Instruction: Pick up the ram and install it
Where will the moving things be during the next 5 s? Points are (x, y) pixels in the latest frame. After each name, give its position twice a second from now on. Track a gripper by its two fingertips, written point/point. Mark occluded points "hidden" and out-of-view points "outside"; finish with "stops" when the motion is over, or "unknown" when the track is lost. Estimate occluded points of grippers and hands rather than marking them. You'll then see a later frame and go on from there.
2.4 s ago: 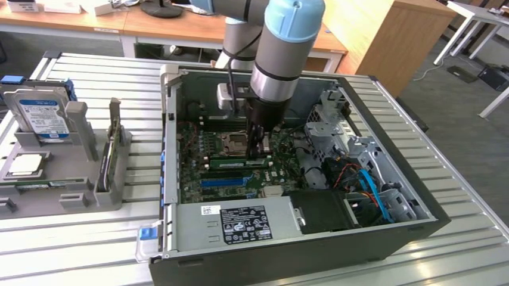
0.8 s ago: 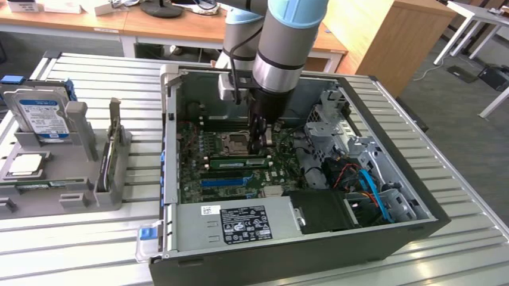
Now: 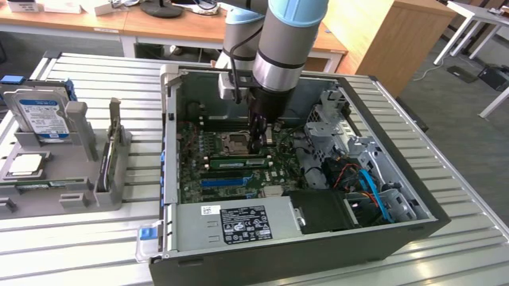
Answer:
black gripper: (253, 154)/(253, 151) (253, 154)/(253, 151) (253, 153)/(253, 152) (253, 153)/(253, 152) (254, 153)/(254, 152) (257, 153)/(257, 151) (261, 153)/(261, 151) (264, 153)/(264, 151) (267, 153)/(267, 151) (270, 152)/(270, 151) (272, 152)/(272, 150)

